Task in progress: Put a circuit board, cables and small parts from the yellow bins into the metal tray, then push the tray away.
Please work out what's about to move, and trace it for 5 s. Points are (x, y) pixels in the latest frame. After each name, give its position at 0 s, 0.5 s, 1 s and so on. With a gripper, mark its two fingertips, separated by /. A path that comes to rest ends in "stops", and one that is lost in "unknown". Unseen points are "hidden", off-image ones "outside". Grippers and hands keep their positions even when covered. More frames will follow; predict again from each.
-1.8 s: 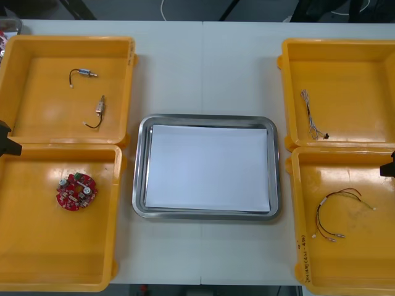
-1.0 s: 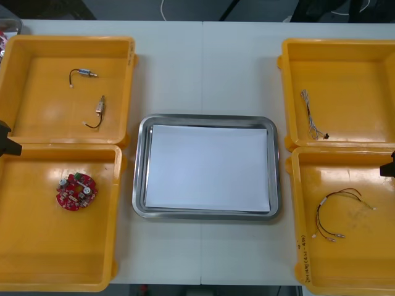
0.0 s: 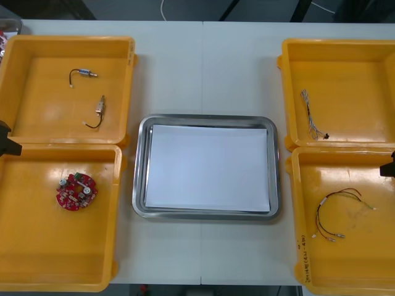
robot's left gripper: (18, 152)/outside (18, 152)/outside (18, 152)/outside (18, 152)/outside (18, 152)/outside (21, 169)/outside (32, 172)/(9, 172) (51, 176)/(30, 174) (60, 176)/(40, 174) (71, 181)/(53, 179) (72, 182)/(53, 180)
robot's right gripper: (381, 172)/outside (381, 172)/outside (381, 172)/outside (381, 172)/outside (381, 172)/outside (382, 172)/outside (376, 170)/outside (357, 181)/(379, 190) (341, 190)/(362, 202) (341, 195)/(362, 206) (327, 194)/(346, 206)

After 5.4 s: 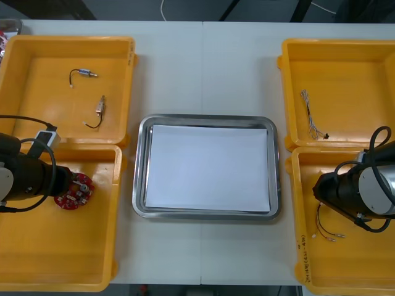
red round circuit board: (73, 191) (68, 190) (68, 179) (82, 171) (145, 176) (169, 178) (170, 181) (170, 184) stops
red, black and yellow cable: (335, 211) (335, 211) (335, 211) (335, 211) (338, 210) (366, 205) (376, 181) (386, 156) (389, 144) (373, 148) (343, 149)
robot's left gripper: (65, 181)/(60, 180) (60, 180)/(54, 180) (38, 175)/(32, 174) (75, 159)/(69, 156) (141, 163)/(134, 162) (164, 168)/(158, 166) (164, 177)/(159, 176) (168, 176)/(154, 171) (169, 171)/(151, 166) (133, 132)/(112, 131) (87, 97)/(64, 101)
robot's right gripper: (317, 195)/(335, 206) (312, 198)/(329, 210) (311, 198)/(328, 211) (317, 205)/(318, 205) (320, 204)/(320, 204) (364, 201)/(365, 201) outside outside outside (389, 170)/(390, 170) (348, 162)/(349, 161)

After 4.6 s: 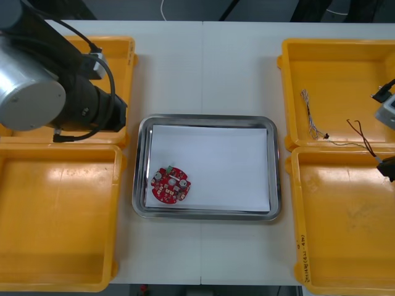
red, black and yellow cable: (369, 150) (336, 149) (279, 148) (257, 159) (243, 173) hidden (236, 183) (235, 182) (232, 180) stops
robot's left gripper: (124, 123)/(102, 123) (80, 91)/(57, 97) (68, 73)/(48, 82) (69, 59)/(51, 68) (88, 63)/(72, 71) (92, 68)/(75, 75) (93, 63)/(77, 70) (88, 66)/(72, 72) (92, 67)/(77, 74) (89, 70)/(84, 72) (89, 71)/(84, 73)
robot's right gripper: (380, 168)/(381, 168) (341, 158)/(342, 158) (282, 152)/(283, 151) (244, 162)/(244, 162) (243, 169)/(243, 168) (255, 183)/(255, 182) (241, 189)/(241, 189) (242, 191)/(242, 191) (237, 202)/(240, 182) (238, 203)/(241, 183) (242, 198)/(245, 177)

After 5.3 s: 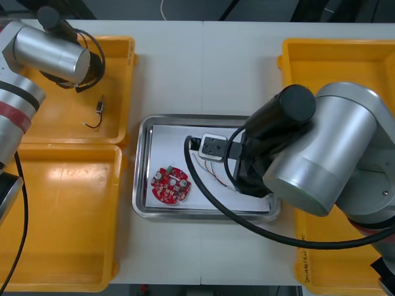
small metal solenoid with black wire: hidden hidden (81, 75) hidden hidden hidden hidden (163, 140) stops
robot's left gripper: (91, 75)/(86, 77) (82, 66)/(76, 68) (85, 81)/(78, 83) (110, 95)/(102, 96) (152, 120)/(145, 119) (170, 132)/(164, 132) (169, 140)/(163, 139) (171, 141)/(162, 140) (176, 143)/(157, 140) (164, 125)/(143, 124) (123, 105)/(102, 105)
robot's right gripper: (240, 176)/(245, 154) (273, 139)/(282, 117) (318, 110)/(333, 91) (339, 108)/(359, 97) (341, 103)/(361, 96) (326, 103)/(345, 97) (314, 101)/(332, 96) (310, 102)/(328, 98) (306, 110)/(324, 106) (303, 114)/(320, 110) (302, 119)/(318, 115)

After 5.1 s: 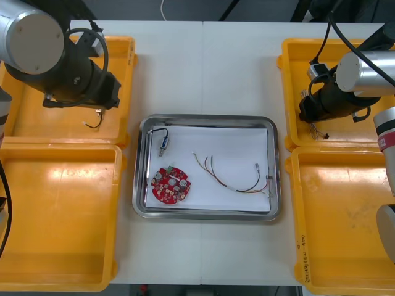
bundled black and white cable: (311, 118) (312, 118) (320, 117) (334, 105) (328, 88) (293, 105) (259, 120) (235, 135) (231, 147) (234, 152) (235, 154)
small metal solenoid with black wire: (99, 111) (99, 111) (99, 111) (99, 111) (99, 111) (95, 110) (85, 100) (79, 93) stops
robot's left gripper: (116, 105)/(95, 103) (106, 102)/(86, 102) (105, 103)/(87, 103) (108, 109)/(91, 110) (108, 111)/(93, 111) (102, 112)/(97, 112) (90, 98)/(85, 98) (84, 93)/(78, 93) stops
robot's right gripper: (301, 119)/(318, 115) (308, 118)/(311, 117) (313, 119)/(314, 119) (344, 110)/(345, 110) (327, 88)/(327, 88) (292, 109)/(292, 109) (261, 123)/(261, 123) (230, 132)/(230, 132) (233, 146)/(233, 145) (234, 153)/(236, 141) (236, 154)/(238, 136)

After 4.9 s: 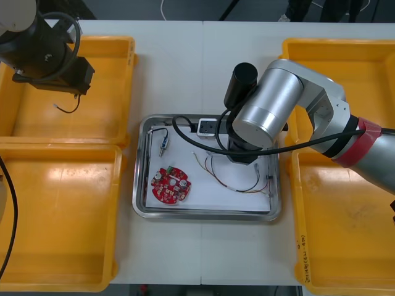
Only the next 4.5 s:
small metal solenoid with black wire: (77, 92) (78, 92) (81, 91) (92, 93) (120, 106) (152, 122) (172, 136) (177, 144) stops
robot's left gripper: (83, 93)/(77, 93) (84, 93)/(78, 92) (87, 90)/(81, 90) (97, 91)/(91, 90) (127, 104)/(121, 103) (160, 121)/(155, 120) (180, 135)/(174, 134) (183, 142)/(177, 141) (190, 142)/(172, 139) (180, 131)/(160, 128)
robot's right gripper: (235, 155)/(237, 137) (240, 157)/(242, 138) (252, 147)/(255, 127) (267, 125)/(278, 106) (306, 127)/(324, 115) (357, 145)/(380, 140) (379, 170)/outside (384, 180)/outside stops

